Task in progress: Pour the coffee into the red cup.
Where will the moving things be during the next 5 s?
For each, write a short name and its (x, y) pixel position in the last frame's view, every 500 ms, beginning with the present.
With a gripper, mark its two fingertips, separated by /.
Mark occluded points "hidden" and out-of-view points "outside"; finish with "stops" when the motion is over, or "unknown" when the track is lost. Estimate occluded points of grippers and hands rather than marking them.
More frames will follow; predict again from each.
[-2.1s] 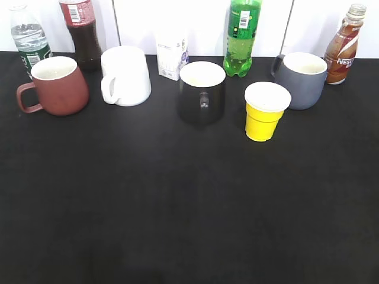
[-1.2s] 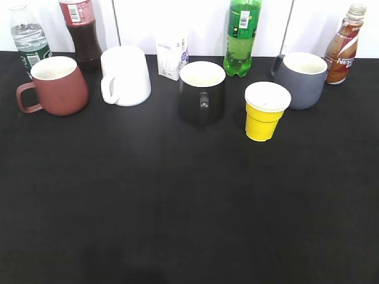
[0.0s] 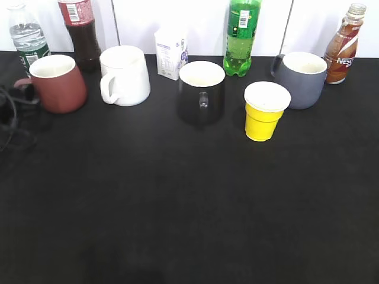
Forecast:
red mug: (55, 84) (58, 82) (59, 81) (47, 79) (53, 101) (97, 141) (115, 144) stops
robot's left gripper: (5, 92)/(29, 91) (15, 90)/(35, 90) (26, 85)/(37, 85) (28, 77)/(30, 78) outside (88, 123)/(91, 125) (94, 114)/(96, 115) stops
robot's right gripper: outside outside outside outside outside outside outside outside outside (351, 69)/outside (323, 67)/(348, 63)

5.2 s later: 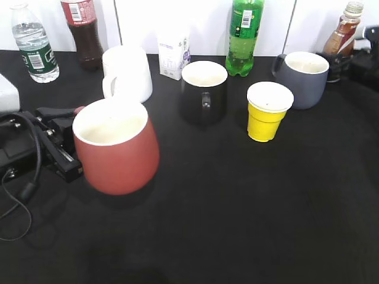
red mug: (115, 146) (115, 146) (115, 146) (115, 143) (114, 141) (113, 140) (112, 139) (110, 138) stops
brown Nescafe coffee bottle: (341, 45) hidden hidden (212, 2) (185, 22) (162, 40) (156, 46) (151, 52) stops
robot's left gripper: (94, 114)/(96, 116) (94, 114)/(97, 116) (94, 114)/(96, 116) (94, 109)/(97, 111) (94, 107)/(96, 109) (96, 108)/(98, 110) (84, 106)/(87, 108) stops
robot's right gripper: (322, 59)/(347, 54) (315, 62)/(336, 58) (332, 20)/(355, 14) (273, 7)/outside (158, 59)/(177, 33) (145, 88)/(153, 53) (157, 76)/(158, 38) (161, 68)/(157, 30) (161, 64)/(154, 27) (163, 59)/(155, 22) (163, 58)/(156, 22)

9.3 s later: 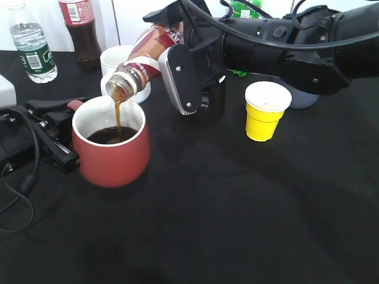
red mug: (110, 141) (109, 139) (108, 137) (107, 135) (67, 112) (31, 89) (49, 91) (55, 86) stops
brown Nescafe coffee bottle: (152, 57) (150, 53) (149, 50) (156, 35) (166, 14) (169, 5) (175, 0) (176, 1) (176, 1) hidden hidden
robot's left gripper: (83, 105)/(88, 107) (83, 105)/(88, 107) (81, 104)/(86, 106) (80, 103)/(84, 105) (38, 84)/(43, 85) outside (22, 82)/(26, 81) (23, 86)/(35, 86) (10, 101)/(26, 100) outside outside
robot's right gripper: (164, 55)/(153, 19) (164, 54)/(153, 19) (164, 54)/(152, 19) (159, 54)/(160, 15) (141, 33)/(168, 20) (140, 32)/(167, 19) (151, 29)/(179, 15) (151, 29)/(179, 15) (152, 29)/(179, 15) outside outside

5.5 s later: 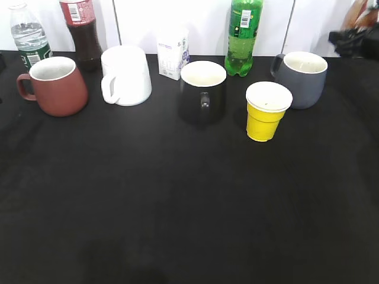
brown Nescafe coffee bottle: (359, 18) (346, 36) (342, 41) stops
robot's left gripper: outside outside outside outside outside/(9, 73) outside outside outside outside outside outside
robot's right gripper: (337, 38)/(361, 35) (323, 60)/(345, 55) (321, 60)/(345, 55) (325, 71)/(349, 67) (362, 48)/outside (317, 105)/(360, 94) outside outside outside outside outside

